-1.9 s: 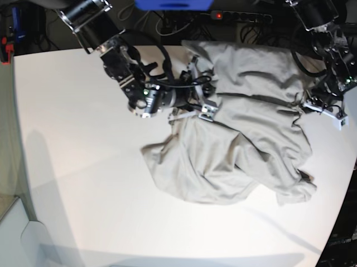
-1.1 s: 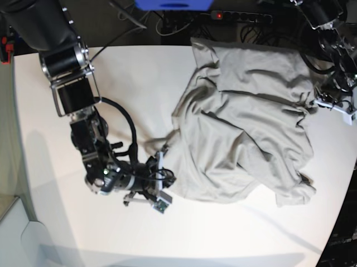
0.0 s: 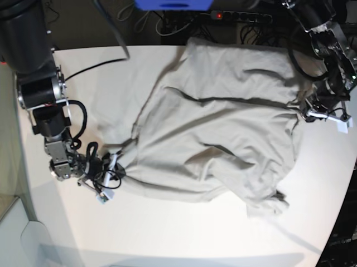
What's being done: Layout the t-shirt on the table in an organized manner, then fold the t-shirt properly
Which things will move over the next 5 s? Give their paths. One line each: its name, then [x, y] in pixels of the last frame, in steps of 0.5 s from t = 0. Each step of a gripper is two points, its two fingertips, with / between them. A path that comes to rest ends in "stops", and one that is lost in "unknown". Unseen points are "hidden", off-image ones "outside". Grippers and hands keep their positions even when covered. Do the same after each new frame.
light grey t-shirt: [222, 129] [215, 130] [209, 131] [220, 133] [240, 146] [237, 146] [232, 140] [226, 132] [224, 131] [222, 129] [214, 133]
robot's left gripper: [307, 121]/[307, 121] [266, 138]/[266, 138] [247, 89]/[246, 89] [273, 103]/[273, 103] [293, 130]/[293, 130] [285, 147]/[285, 147] [300, 161]/[300, 161] [294, 158]/[294, 158] [291, 96]/[290, 96] [296, 98]/[296, 98] [310, 103]/[310, 103]
robot's right gripper: [122, 170]/[119, 171] [104, 166]/[101, 167] [106, 166]/[103, 168] [111, 168]/[108, 169] [109, 161]/[107, 162] [120, 137]/[118, 138] [129, 89]/[128, 91] [118, 120]/[116, 121] [126, 153]/[125, 155] [162, 161]/[161, 162] [125, 165]/[124, 166]

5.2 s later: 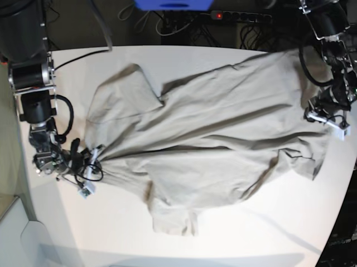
light grey t-shirt: [210, 137] [192, 131] [187, 126] [184, 123] [183, 123] [183, 123] [182, 124] [178, 126] [170, 128] stops
robot's left gripper: [307, 119]/[307, 119] [289, 163]/[289, 163] [249, 161]/[249, 161] [271, 179]/[270, 179] [296, 199]/[296, 199] [280, 133]/[280, 133] [280, 114]/[280, 114] [291, 112]/[291, 112] [293, 109]/[293, 109] [296, 159]/[296, 159] [267, 171]/[267, 171]
robot's right gripper: [100, 165]/[99, 165] [78, 141]/[77, 142] [65, 139]/[64, 140] [72, 107]/[71, 108] [75, 111]/[74, 112] [96, 161]/[95, 162] [114, 167]/[113, 167] [79, 177]/[77, 178] [57, 197]/[56, 197] [88, 150]/[87, 151] [105, 108]/[104, 109]

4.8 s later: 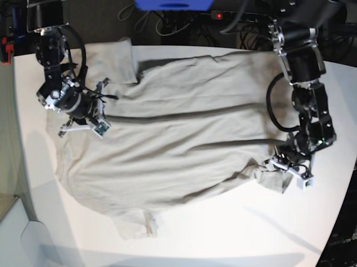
light grey t-shirt: [170, 128] [170, 128] [170, 128] [171, 128] [171, 128] [166, 124] [165, 123] [165, 122] [163, 124] [164, 125] [167, 126]
robot's left gripper: [276, 166]/[276, 166] [254, 180]/[254, 180] [311, 179]/[311, 179] [307, 171]/[307, 171] [294, 133]/[294, 133] [280, 97]/[279, 97] [277, 112]/[276, 112] [278, 140]/[278, 140] [275, 159]/[275, 159] [291, 196]/[291, 196] [317, 177]/[317, 177]
robot's right gripper: [103, 121]/[102, 122] [106, 104]/[105, 105] [105, 95]/[104, 96] [106, 95]/[105, 96] [103, 117]/[102, 118] [157, 131]/[156, 132] [177, 105]/[176, 106] [174, 105]/[173, 106] [167, 106]/[166, 107] [169, 100]/[168, 102] [170, 100]/[170, 101]

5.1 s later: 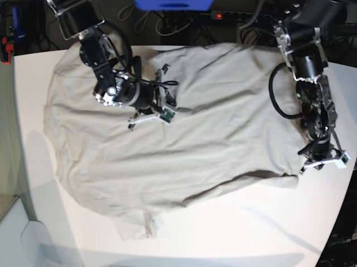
light grey t-shirt: [167, 126] [167, 126] [165, 123] [163, 121] [160, 121] [158, 120] [160, 121] [164, 121] [172, 123] [183, 125] [186, 127]
robot's left gripper: [317, 171]/[317, 171] [292, 136]/[292, 136] [271, 107]/[271, 107] [261, 84]/[261, 84] [247, 128]/[246, 128] [255, 136]/[255, 136] [292, 178]/[292, 178] [284, 149]/[283, 149] [278, 125]/[278, 125] [286, 167]/[286, 167] [280, 189]/[280, 189]
robot's right gripper: [172, 100]/[171, 101] [187, 108]/[186, 109] [186, 113]/[185, 115] [186, 117]/[185, 118] [185, 116]/[185, 117] [181, 116]/[180, 117] [175, 107]/[174, 109] [170, 111]/[169, 112] [169, 116]/[169, 118] [154, 118]/[154, 119] [137, 137]/[136, 138]

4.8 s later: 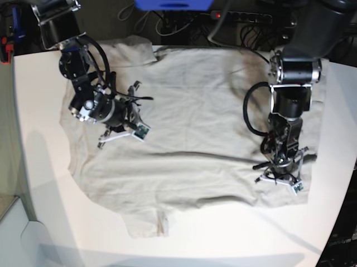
light grey t-shirt: [186, 127] [186, 127] [187, 129] [176, 135] [168, 139] stops
robot's left gripper: [281, 179]/[281, 179] [293, 172]/[292, 172] [284, 109]/[284, 109] [284, 94]/[284, 94] [294, 106]/[294, 106] [280, 96]/[280, 96] [286, 107]/[286, 107] [309, 89]/[287, 105] [319, 86]/[294, 103] [310, 79]/[285, 93] [306, 79]/[283, 87]
robot's right gripper: [141, 124]/[140, 125] [133, 164]/[132, 165] [125, 177]/[124, 177] [99, 189]/[98, 190] [92, 202]/[91, 203] [89, 175]/[88, 175] [88, 166]/[84, 169] [85, 127]/[67, 137] [81, 95]/[63, 102] [82, 86]/[64, 94] [83, 80]/[65, 87]

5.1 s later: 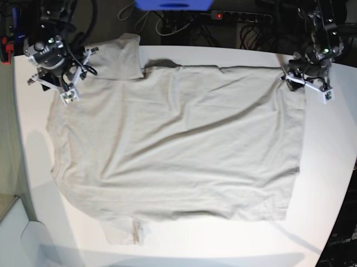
light grey t-shirt: [171, 139] [171, 139] [171, 139] [171, 139] [170, 139] [170, 142] [170, 152] [170, 159] [170, 166] stops
robot's left gripper: [302, 81]/[287, 86] [295, 86]/[293, 86] [294, 86]/[293, 86] [294, 86]/[293, 86] [293, 85]/[292, 85] [287, 84]/[287, 84] [300, 111]/[300, 111] [300, 141]/[299, 141] [297, 148]/[296, 149] [298, 159]/[298, 159] [303, 150]/[291, 159]
robot's right gripper: [83, 77]/[66, 85] [90, 65]/[72, 72] [79, 59]/[61, 64] [90, 54]/[73, 60] [91, 66]/[90, 66] [70, 70]/[69, 70] [50, 104]/[49, 104] [59, 142]/[58, 143] [70, 161]/[70, 161] [73, 173]/[72, 173] [78, 169]/[64, 173]

